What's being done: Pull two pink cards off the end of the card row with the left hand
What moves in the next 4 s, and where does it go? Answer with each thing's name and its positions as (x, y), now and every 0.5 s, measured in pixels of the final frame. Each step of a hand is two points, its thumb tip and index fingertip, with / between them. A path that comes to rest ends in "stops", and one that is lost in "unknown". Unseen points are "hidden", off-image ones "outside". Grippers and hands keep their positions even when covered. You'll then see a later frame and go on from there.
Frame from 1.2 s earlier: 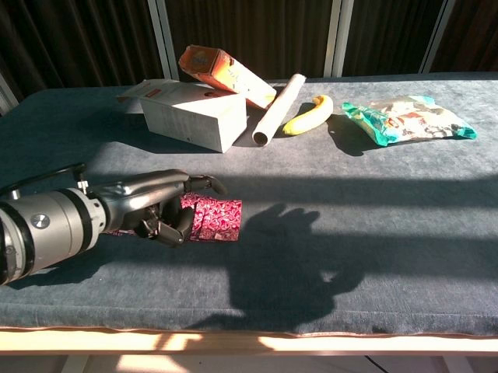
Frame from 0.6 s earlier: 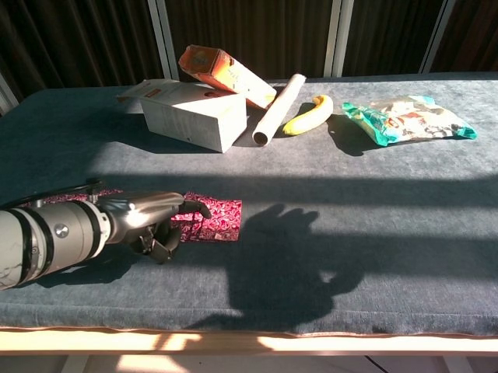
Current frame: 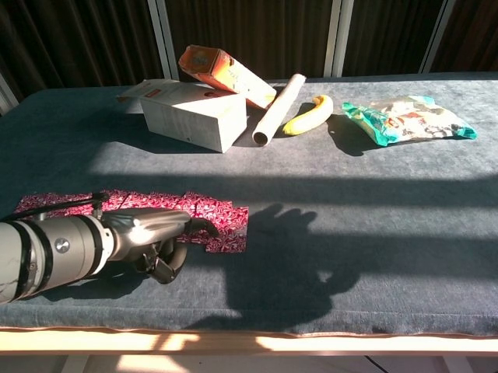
pink patterned card: (227, 229) (230, 263) (230, 279) stops
pink patterned card: (212, 219) (212, 221) (212, 221) (219, 223) (237, 226) (277, 232) stops
left robot hand: (182, 247)/(217, 235) (179, 258)/(219, 246) (173, 243)/(212, 227) (179, 241)/(215, 222) (199, 249)/(234, 234) (242, 249)/(275, 237) (174, 197)/(220, 170) (67, 159)/(130, 123) outside

